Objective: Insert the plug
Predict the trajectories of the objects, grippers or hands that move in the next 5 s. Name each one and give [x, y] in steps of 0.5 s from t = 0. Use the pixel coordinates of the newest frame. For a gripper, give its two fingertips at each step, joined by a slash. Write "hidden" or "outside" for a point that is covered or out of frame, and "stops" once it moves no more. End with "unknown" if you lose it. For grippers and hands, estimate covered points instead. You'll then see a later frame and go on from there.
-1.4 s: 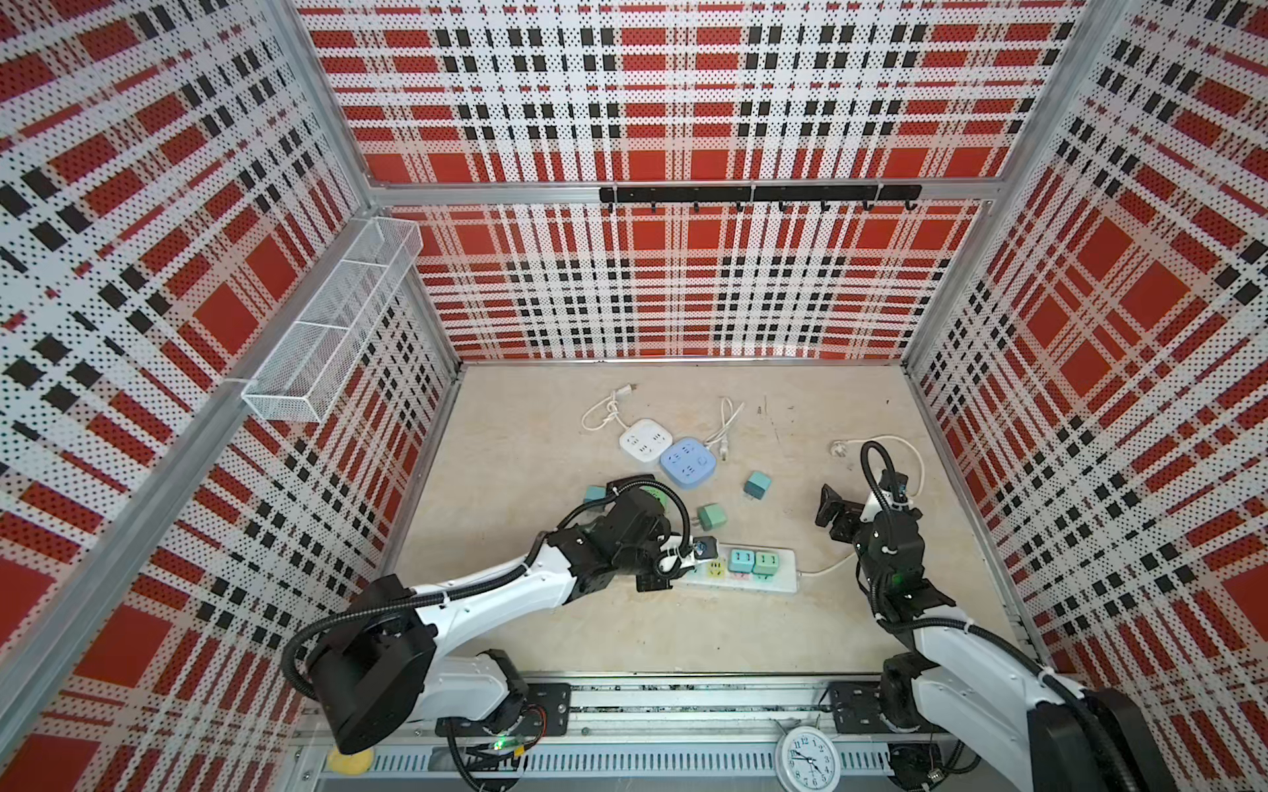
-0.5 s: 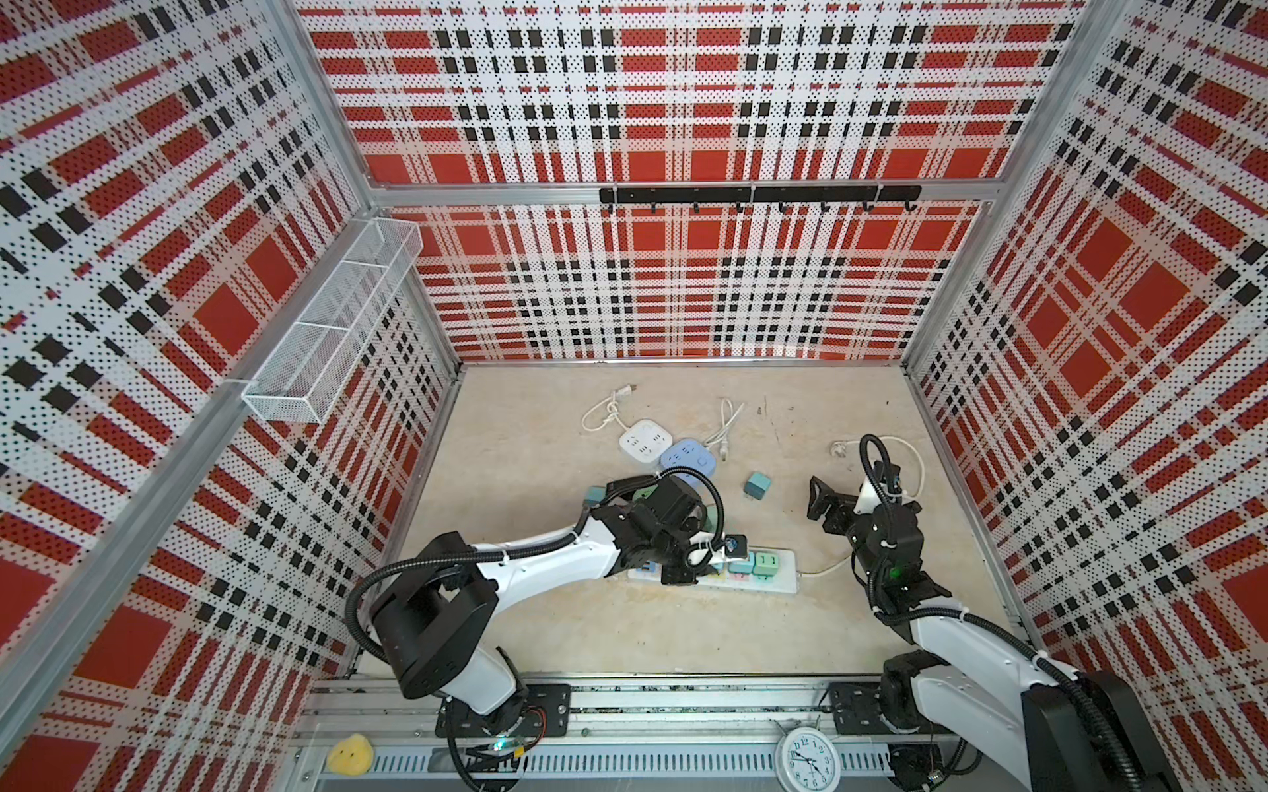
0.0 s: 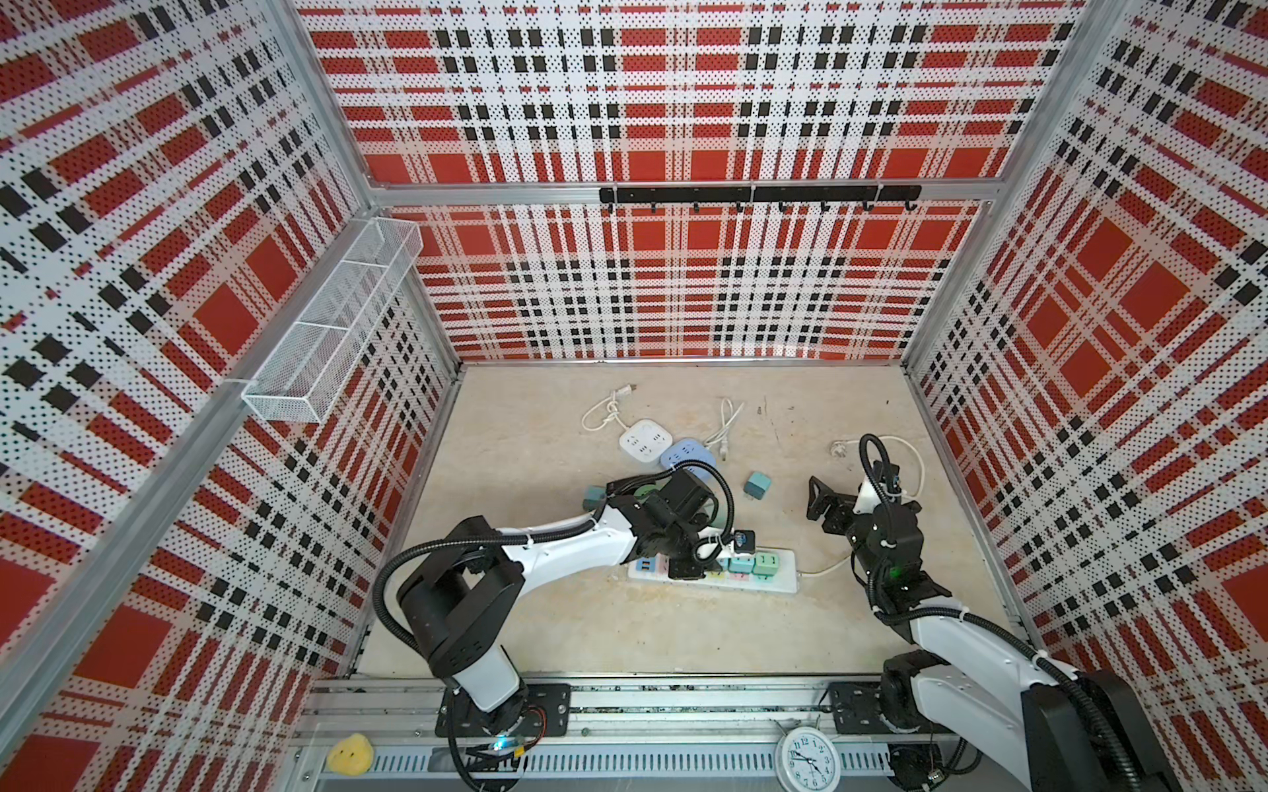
robot's left gripper: [721, 556]/[721, 568] [722, 556]/[721, 568] [723, 555]/[722, 567] [725, 523]/[725, 575] [621, 474]/[661, 511] [531, 481]/[583, 484] [507, 484]/[560, 477] [517, 485]/[569, 481] stops
robot's right gripper: [813, 479]/[858, 486] [812, 480]/[857, 486] [811, 483]/[855, 490] [811, 484]/[855, 491] [811, 482]/[856, 490] [807, 476]/[847, 484] [772, 469]/[809, 474] [750, 466]/[785, 469] [743, 472]/[778, 473] [752, 479]/[780, 479] [754, 478]/[772, 478]

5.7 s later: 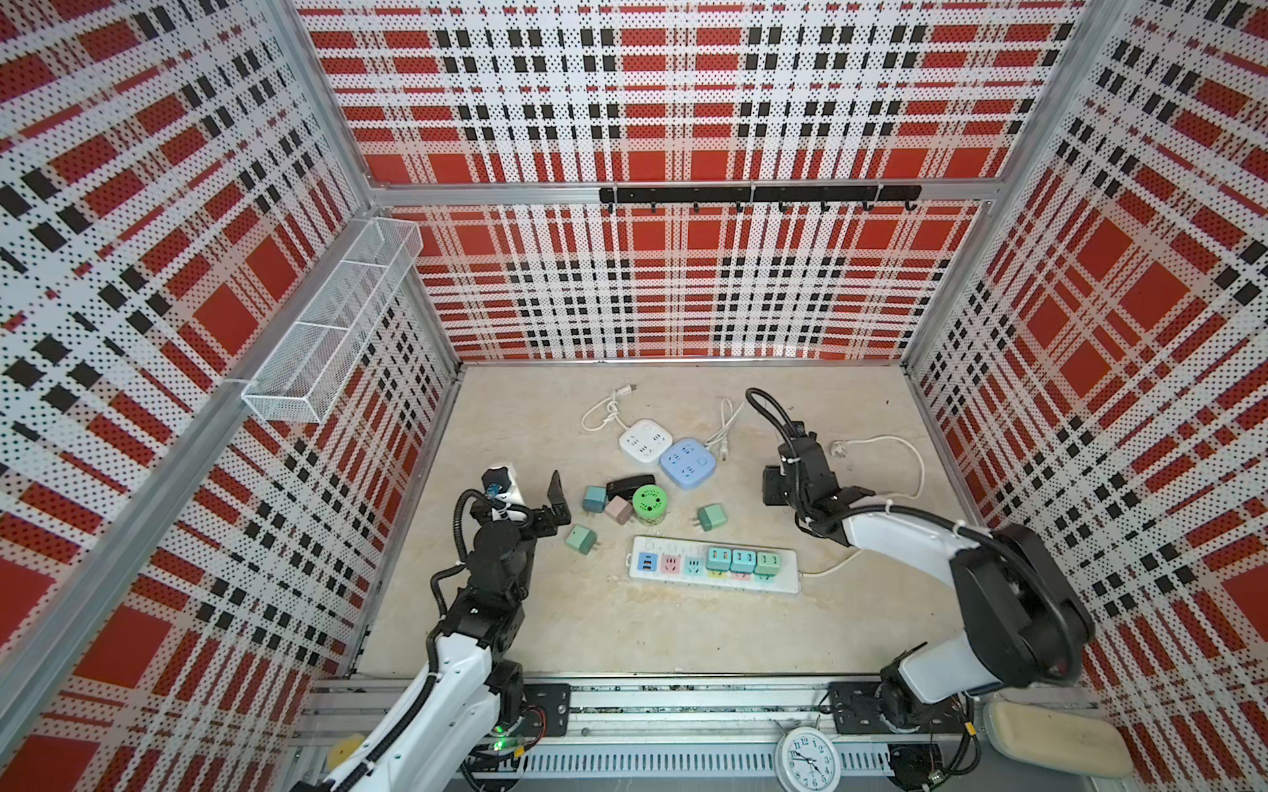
teal plug: hidden hidden [743, 502] [717, 523] [716, 533] [720, 533] [721, 533] [712, 522] [674, 497] hidden hidden
robot's left gripper: [503, 482]/[555, 474] [558, 465]/[597, 472] [618, 487]/[650, 508] [651, 503]/[678, 532] [673, 504]/[697, 535] [699, 511]/[718, 542] [716, 521]/[728, 542] [717, 522]/[724, 532] [676, 492]/[683, 504] [691, 537]/[693, 551] [691, 545]/[691, 559]
robot's right gripper: [765, 476]/[783, 476] [755, 475]/[774, 468] [720, 510]/[736, 494] [703, 528]/[718, 509] [699, 542]/[713, 521] [699, 545]/[713, 523] [698, 545]/[712, 523] [698, 551]/[721, 516] [744, 512]/[783, 475] [758, 507]/[789, 478] [745, 500]/[777, 478]

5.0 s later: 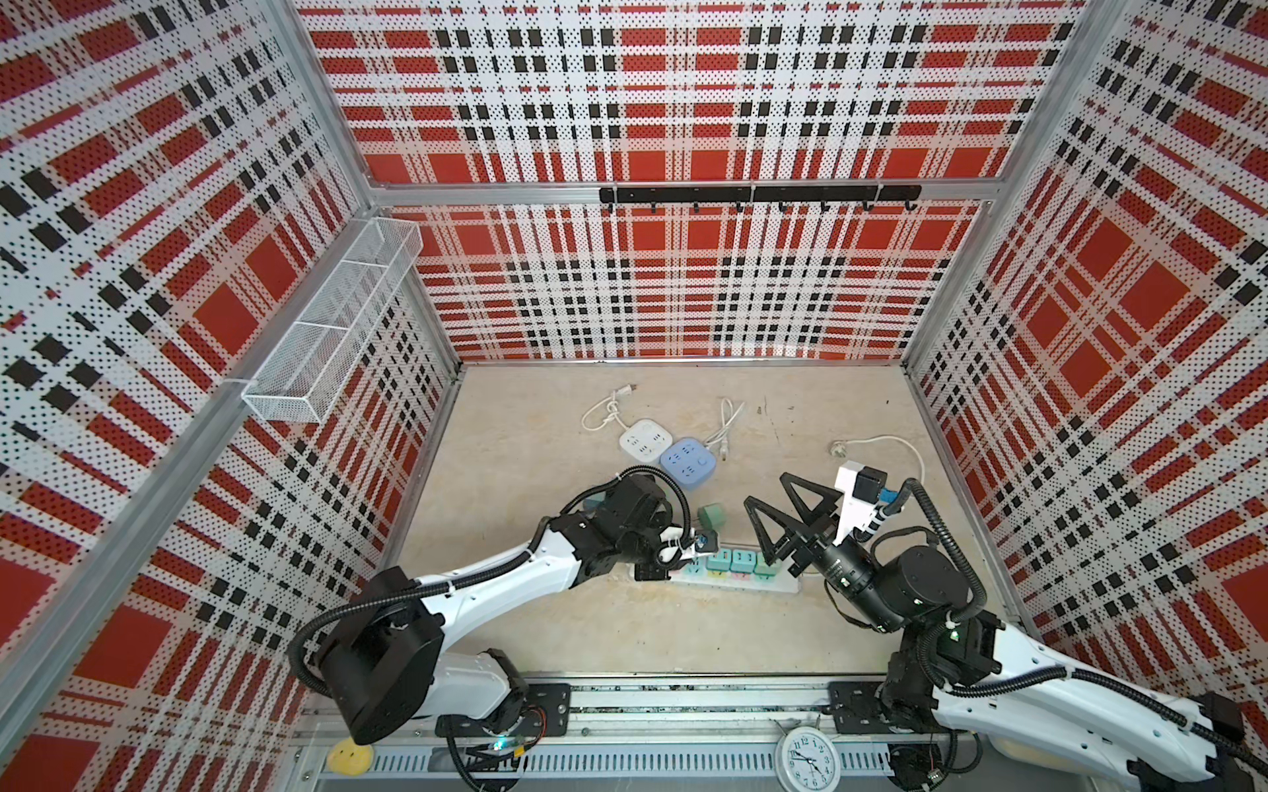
robot's left gripper: [691, 545]/[691, 559] [691, 547]/[691, 560] [702, 545]/[701, 558] [700, 553]/[698, 567] [701, 556]/[699, 569] [702, 554]/[701, 567] [702, 553]/[701, 565] [700, 535]/[698, 578] [653, 460]/[679, 507] [558, 476]/[605, 489] [532, 473]/[582, 472]
robot's right gripper: [745, 500]/[777, 478] [742, 489]/[774, 476] [743, 486]/[775, 474] [801, 472]/[840, 479] [809, 477]/[849, 489] [809, 482]/[849, 494] [808, 482]/[847, 495] [809, 485]/[850, 498] [811, 433]/[859, 445] [732, 445]/[766, 439] [701, 479]/[739, 468]

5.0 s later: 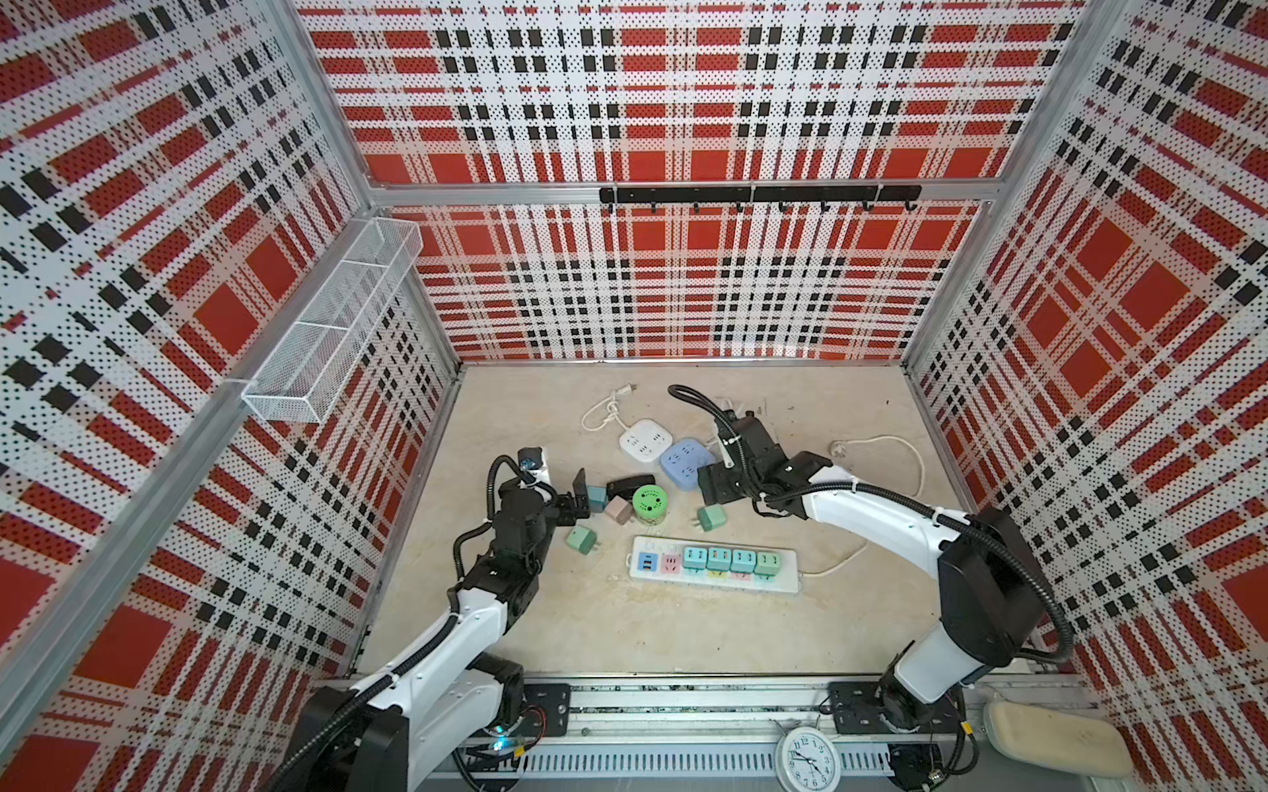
green plug: [711, 517] [711, 517] hidden hidden hidden [778, 501] [777, 501] hidden hidden hidden [763, 481]
robot's left gripper: [532, 473]/[582, 472] [533, 465]/[583, 463] [533, 463]/[583, 463] [535, 465]/[585, 466] [536, 465]/[586, 466] [537, 466]/[587, 467] [538, 467]/[588, 469] [540, 470]/[589, 472] [540, 471]/[590, 473] [537, 469]/[585, 461] [551, 460]/[597, 448]
robot's right gripper: [701, 479]/[739, 468] [691, 517]/[733, 504] [705, 520]/[742, 511] [754, 506]/[787, 504] [768, 515]/[813, 515] [786, 515]/[831, 522] [764, 504]/[802, 504] [764, 509]/[790, 507] [764, 506]/[787, 505] [763, 502]/[781, 501] [747, 485]/[766, 482]

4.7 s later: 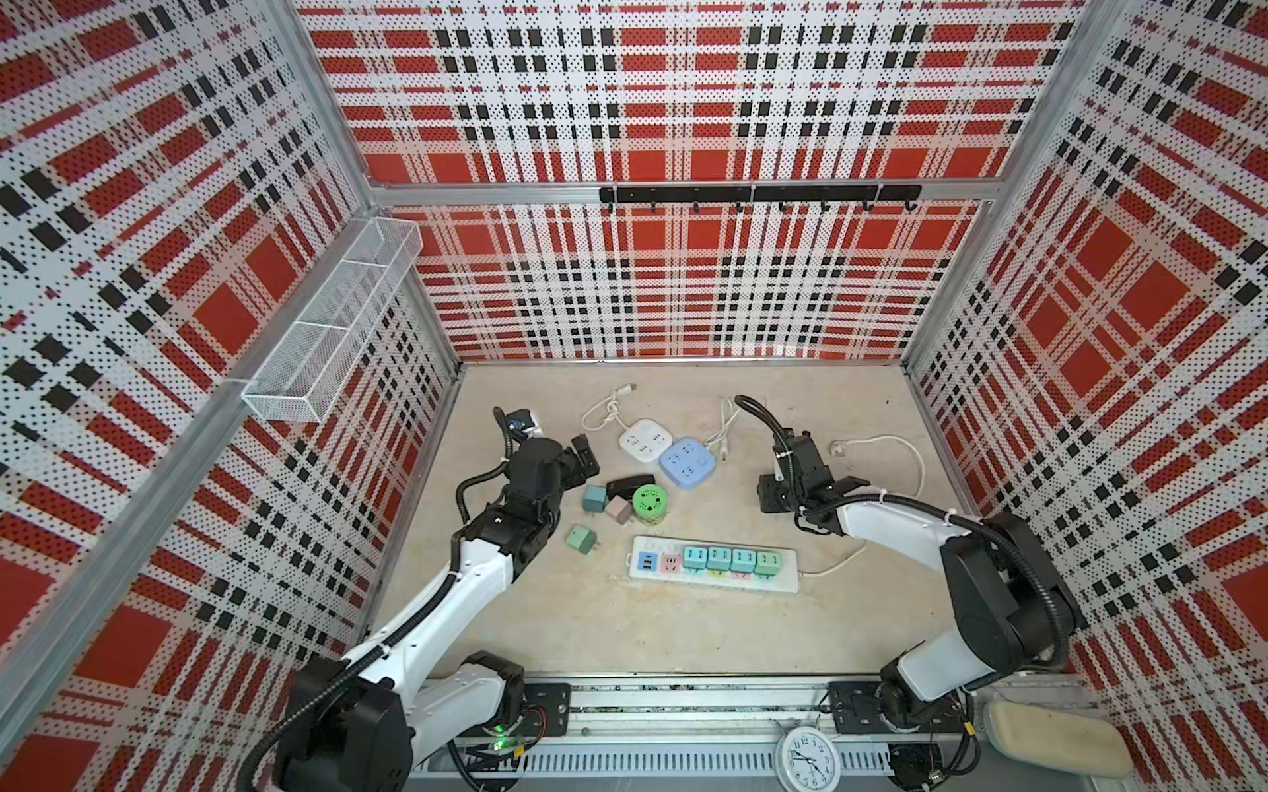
green plug: hidden [763, 481] [749, 489] [726, 505] [722, 511] [723, 513] [718, 509] hidden hidden hidden hidden
robot's left gripper: [537, 457]/[584, 440] [561, 468]/[604, 465] [575, 468]/[616, 476] [661, 498]/[698, 526] [689, 503]/[724, 531] [706, 502]/[734, 525] [722, 511]/[732, 520] [694, 488]/[703, 500] [688, 500]/[691, 514] [680, 546]/[679, 560] [671, 549]/[671, 562]
robot's right gripper: [760, 491]/[778, 490] [747, 488]/[766, 482] [735, 495]/[752, 483] [715, 517]/[730, 501] [707, 528]/[721, 509] [712, 530]/[726, 511] [709, 535]/[730, 505] [739, 528]/[783, 492] [787, 498]/[836, 489] stops

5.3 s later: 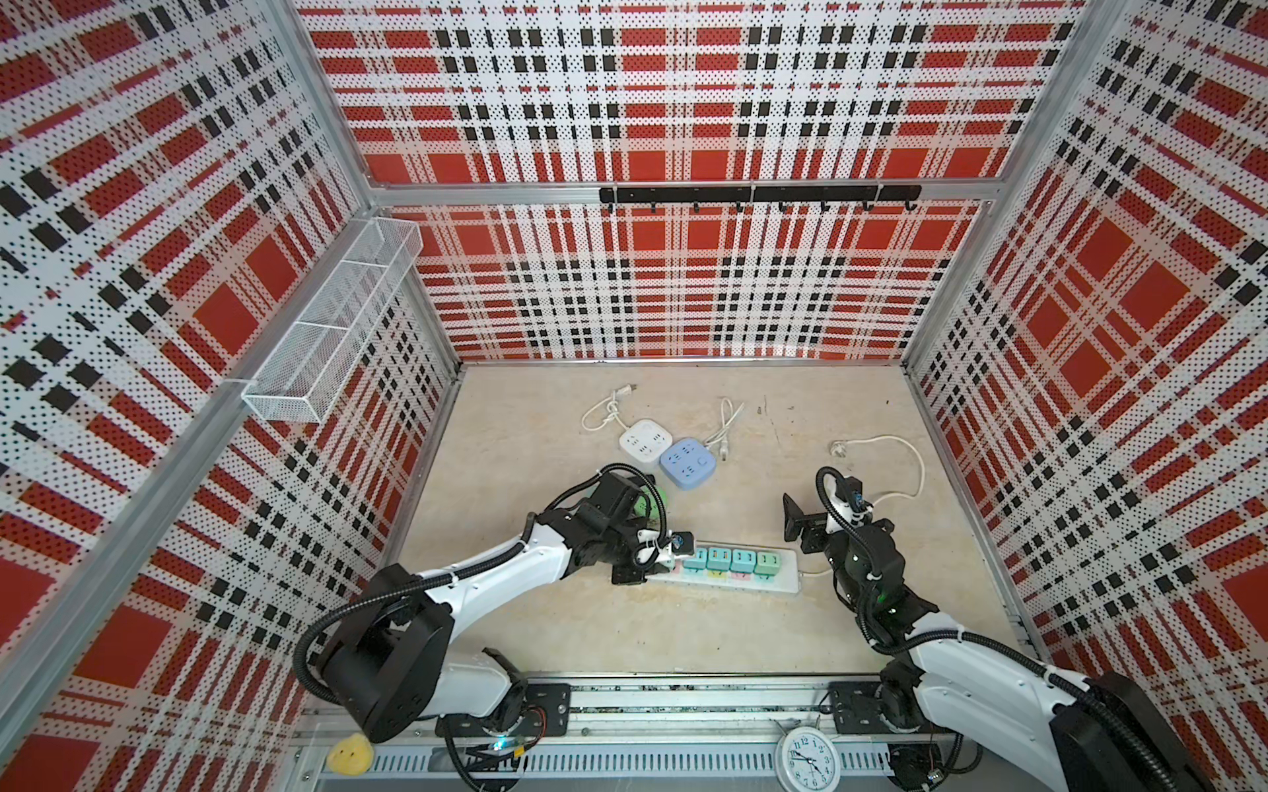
long white power strip: [713, 566] [713, 566] [713, 566] [713, 566] [713, 566] [716, 566] [722, 566] [739, 568] [747, 568] stops
green plug: [717, 560] [717, 560] [717, 560] [717, 560] [717, 560] [720, 560] [728, 560] [747, 562] [753, 562] [761, 562] [765, 562]
teal plug: [695, 558] [695, 558] [695, 558] [695, 558] [695, 558] [698, 559] [704, 560] [721, 562] [729, 562] [737, 564] [741, 564]
robot's left gripper: [667, 556]/[667, 569] [675, 548]/[674, 562] [678, 546]/[677, 560] [678, 552]/[676, 565] [679, 550]/[677, 563] [679, 548]/[678, 561] [686, 547]/[684, 560] [706, 560]/[705, 573] [711, 557]/[711, 570] [718, 562]/[720, 576] [716, 556]/[723, 594]
robot's right gripper: [787, 496]/[835, 490] [787, 494]/[836, 488] [787, 494]/[836, 488] [787, 494]/[836, 488] [787, 493]/[836, 487] [777, 494]/[823, 485] [730, 527]/[773, 508] [778, 529]/[827, 521] stops

